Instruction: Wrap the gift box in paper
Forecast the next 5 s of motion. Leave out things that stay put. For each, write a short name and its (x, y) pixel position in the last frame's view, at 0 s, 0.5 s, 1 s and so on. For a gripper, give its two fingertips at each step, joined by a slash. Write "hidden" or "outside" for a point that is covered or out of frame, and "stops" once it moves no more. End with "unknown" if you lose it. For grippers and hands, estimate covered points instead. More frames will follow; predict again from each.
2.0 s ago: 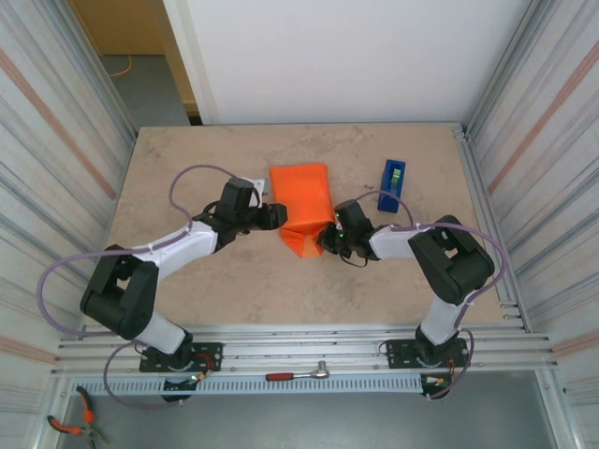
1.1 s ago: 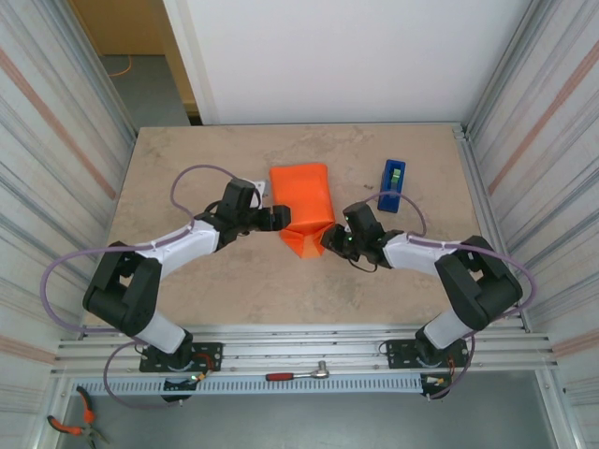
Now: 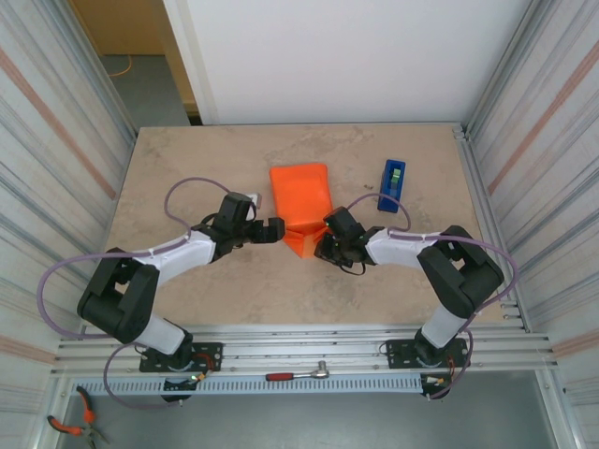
robot's left gripper: (253, 227)/(280, 227) (252, 228)/(280, 227) (253, 228)/(280, 228) (253, 228)/(281, 227) (254, 227)/(282, 227) (254, 229)/(282, 228) (255, 230)/(282, 229) (253, 244)/(279, 242) (255, 253)/(280, 251) stops

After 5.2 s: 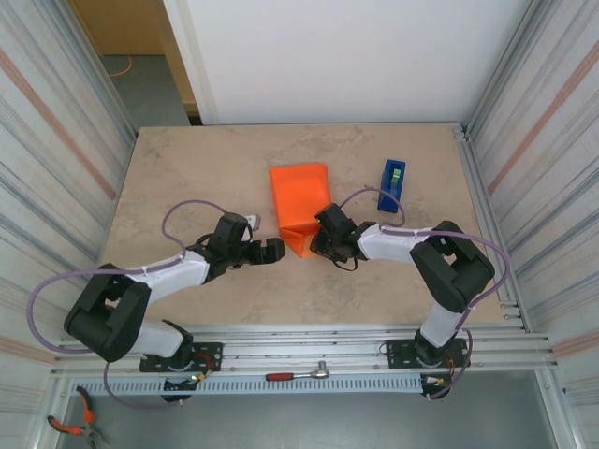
robot's left gripper: (257, 250)/(282, 249) (258, 248)/(283, 247) (259, 248)/(284, 247) (259, 247)/(284, 246) (265, 248)/(281, 247) (289, 261)/(294, 262) (301, 244)/(306, 245) (298, 232)/(303, 232) (297, 232)/(303, 232) (279, 205)/(298, 209) (290, 205)/(307, 225)
robot's right gripper: (315, 246)/(323, 249) (316, 248)/(323, 251) (316, 249)/(323, 252) (321, 250)/(321, 251) (320, 239)/(320, 240) (319, 236)/(319, 236) (316, 232)/(319, 233) (330, 238)/(331, 239) (315, 241)/(315, 241) (315, 226)/(316, 226) (317, 224)/(317, 225)

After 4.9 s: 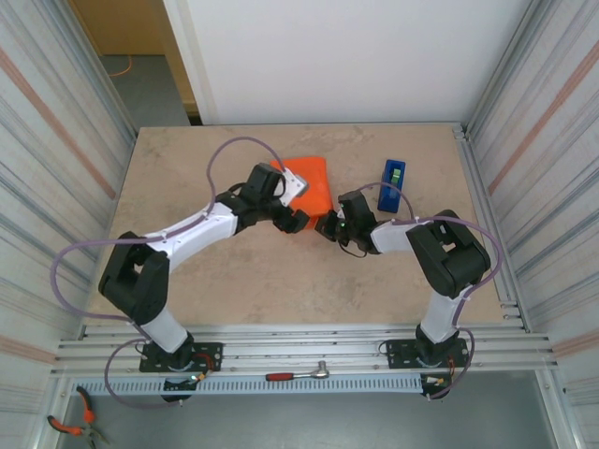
robot's right gripper: (316, 225)/(317, 226) (316, 223)/(316, 223) (315, 222)/(316, 222) (315, 220)/(316, 221) (338, 215)/(343, 219) (401, 187)/(407, 198) (395, 185)/(398, 193) (393, 181)/(395, 188) (393, 183)/(395, 187) stops

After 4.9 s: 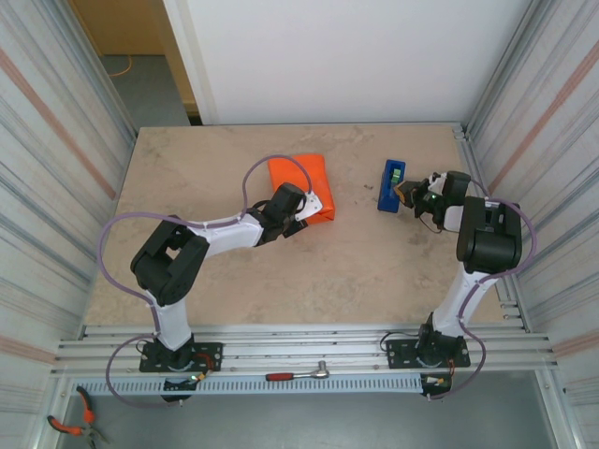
piece of clear tape: (391, 195) (393, 193) (391, 197) (390, 203) (390, 208) (387, 210) (381, 215) (351, 220) (329, 222) (320, 223) (316, 221)
robot's right gripper: (395, 187)/(395, 188) (396, 184)/(396, 184) (391, 190)/(391, 190) (391, 203)/(391, 203) (391, 208)/(391, 209) (387, 206)/(387, 207) (381, 212)/(381, 212) (353, 210)/(353, 211) (327, 220)/(327, 221) (317, 223)/(317, 224) (314, 215)/(314, 215)

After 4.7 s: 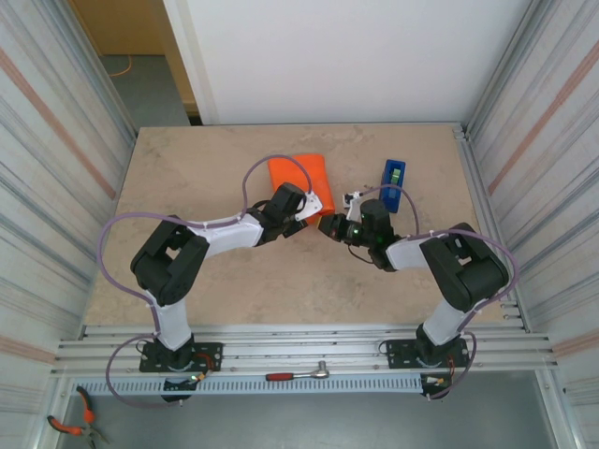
robot's right gripper: (315, 221)/(316, 221) (314, 215)/(314, 215) (314, 213)/(314, 213) (314, 211)/(315, 212) (313, 210)/(316, 212) (314, 209)/(317, 211) (315, 209)/(319, 211) (327, 212)/(327, 213) (316, 213)/(316, 213) stops

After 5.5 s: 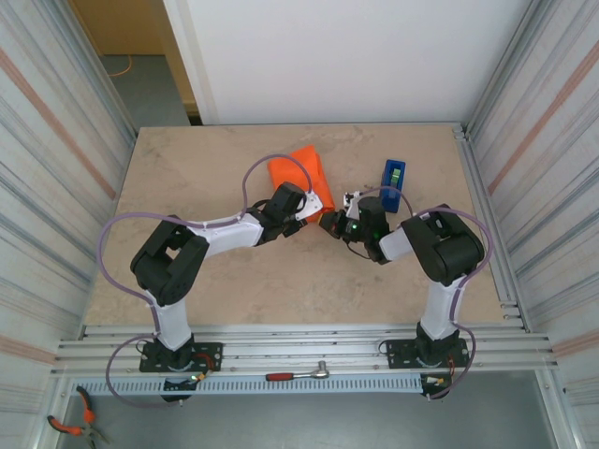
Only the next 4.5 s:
orange paper-wrapped gift box: (300, 186) (299, 186) (299, 186) (299, 186) (299, 190) (299, 190) (300, 191) (304, 189) (308, 192) (310, 201)
robot's left gripper: (292, 203)/(300, 217) (292, 203)/(300, 217) (291, 203)/(299, 217) (291, 203)/(300, 217) (284, 189)/(298, 205) (234, 170)/(256, 167) (254, 174)/(270, 163) (282, 167)/(283, 167) (292, 165)/(292, 165) (293, 189)/(297, 192)
robot's right gripper: (317, 219)/(317, 219) (315, 216)/(315, 216) (313, 207)/(313, 207) (308, 200)/(309, 200) (310, 201)/(310, 201) (320, 186)/(325, 191) (332, 184)/(339, 191) (341, 185)/(350, 194) (349, 178)/(358, 187) (349, 187)/(364, 197)

